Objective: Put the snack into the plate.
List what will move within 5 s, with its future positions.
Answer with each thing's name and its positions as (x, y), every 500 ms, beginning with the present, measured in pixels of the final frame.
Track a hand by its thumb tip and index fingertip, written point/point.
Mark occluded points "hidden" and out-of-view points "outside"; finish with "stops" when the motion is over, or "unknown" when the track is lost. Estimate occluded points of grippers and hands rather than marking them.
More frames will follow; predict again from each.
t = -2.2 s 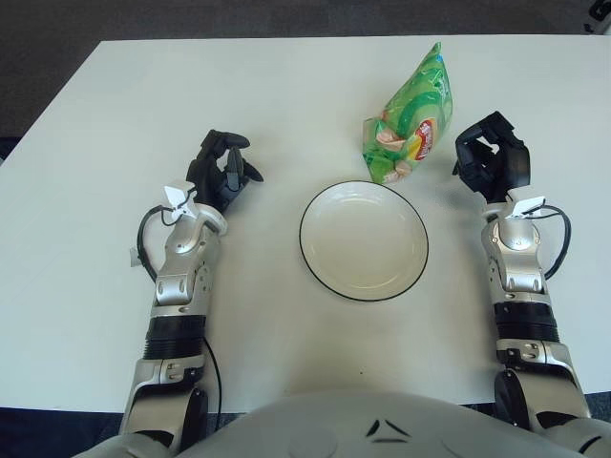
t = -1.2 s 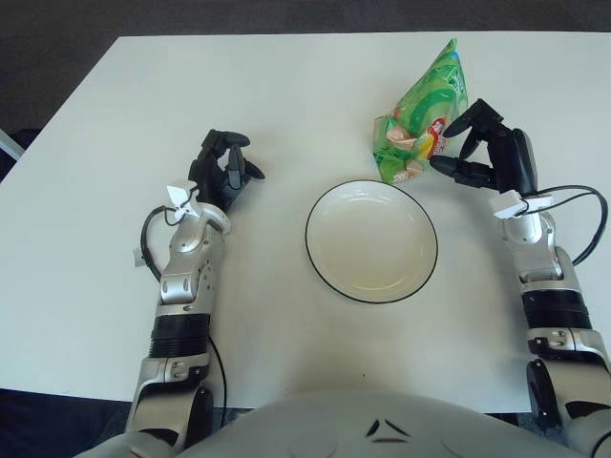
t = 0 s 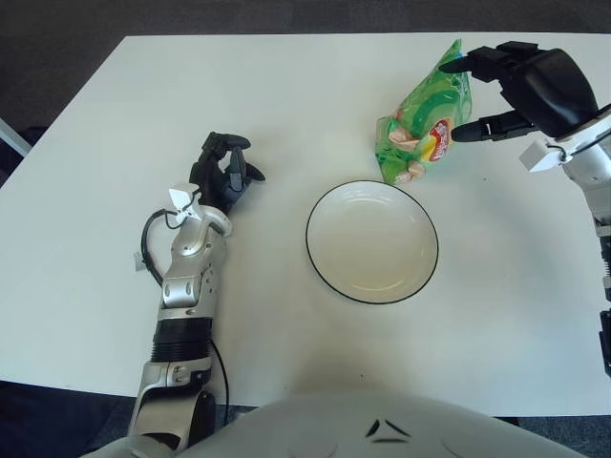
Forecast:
green bag of chips: (426, 119) (426, 119) (426, 119) (425, 119) (424, 119) (425, 120) (431, 128) (433, 130) (435, 127) (436, 116) (437, 102)
right robot hand: (452, 135)/(439, 69) (449, 141)/(426, 73) (447, 147)/(413, 78) (438, 149)/(405, 86) (428, 150)/(396, 95) (422, 153)/(390, 102) (425, 157)/(395, 108) (424, 158)/(404, 110) (422, 153)/(413, 106) (425, 139)/(422, 90) (429, 124)/(431, 72)

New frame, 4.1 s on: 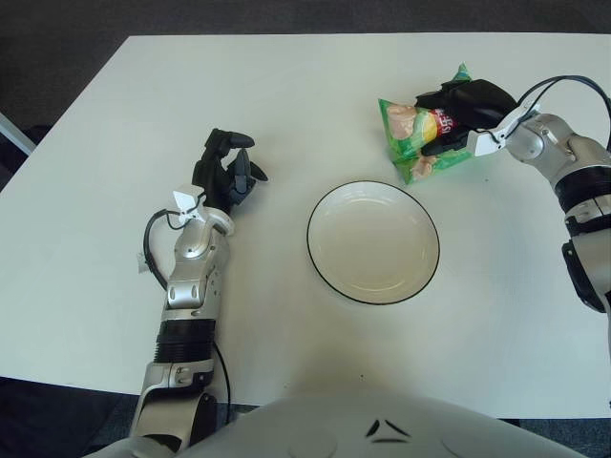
green bag of chips: (435, 127) (436, 113) (437, 100) (433, 91) (412, 100) (391, 123) (382, 149) (383, 173) (386, 193) (388, 207) (388, 207)
right robot hand: (422, 152)/(415, 105) (426, 136)/(424, 87) (429, 121)/(433, 68) (430, 112)/(436, 54) (416, 127)/(418, 57) (401, 150)/(391, 78) (396, 174)/(371, 109) (401, 197)/(367, 135) (412, 222)/(359, 157) (426, 247)/(346, 179) (427, 250)/(343, 172)

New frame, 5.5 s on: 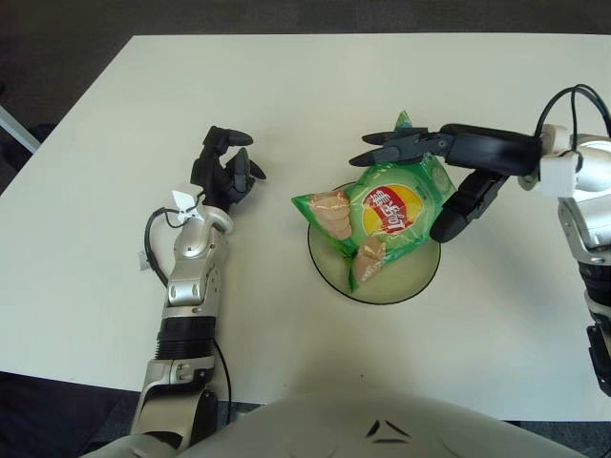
right robot hand: (433, 239)/(349, 162) (470, 192)/(379, 102) (470, 170)/(397, 76) (470, 148)/(414, 50) (462, 119)/(450, 10) (494, 91)/(511, 2) (472, 109)/(499, 59) (453, 129)/(483, 102) (442, 146)/(464, 117) (444, 158)/(458, 129) (446, 168)/(456, 139)

